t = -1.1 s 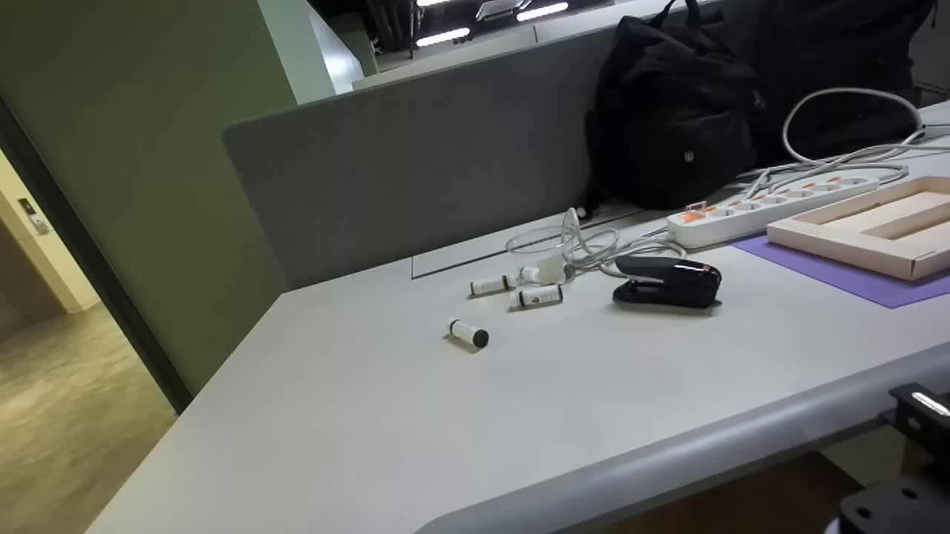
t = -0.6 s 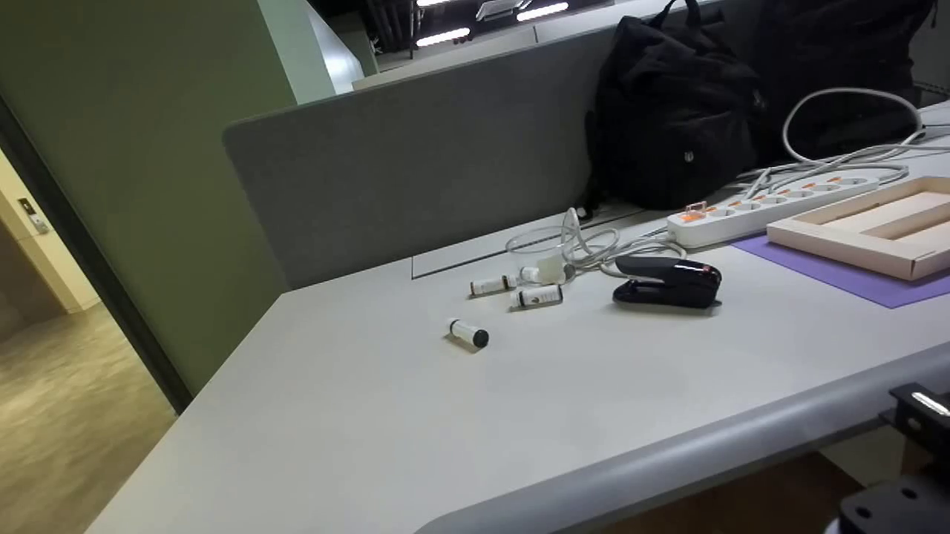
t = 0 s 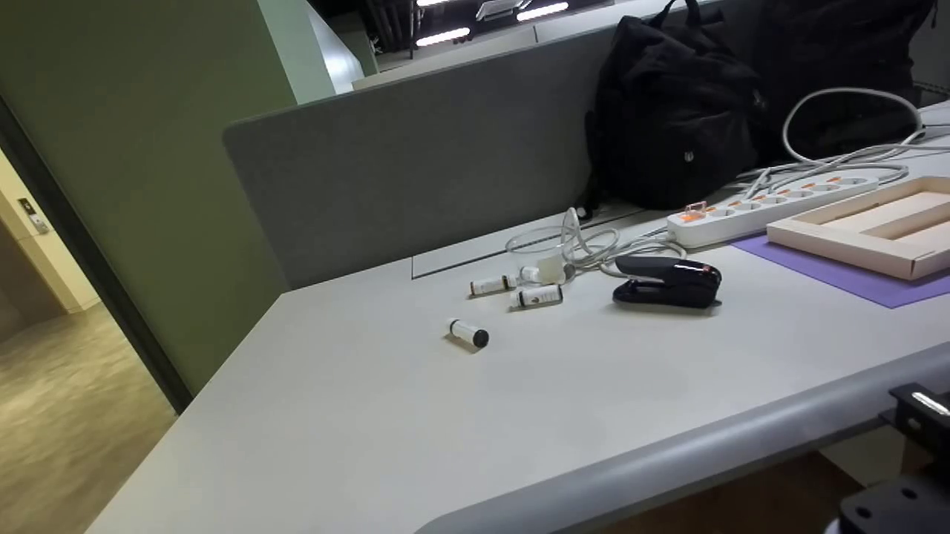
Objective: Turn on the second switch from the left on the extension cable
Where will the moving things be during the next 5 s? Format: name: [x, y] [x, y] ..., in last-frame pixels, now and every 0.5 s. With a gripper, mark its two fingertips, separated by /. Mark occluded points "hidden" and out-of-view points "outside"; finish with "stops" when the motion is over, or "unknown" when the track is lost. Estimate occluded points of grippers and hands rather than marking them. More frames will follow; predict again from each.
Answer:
black robot gripper: outside outside [747, 71]/[757, 70] [746, 90]/[755, 90] [744, 113]/[752, 112] [734, 142]/[741, 142] [713, 179]/[721, 178] [703, 200]/[710, 199] [706, 203]/[712, 201] [708, 205]/[714, 203] [710, 209]/[717, 208]

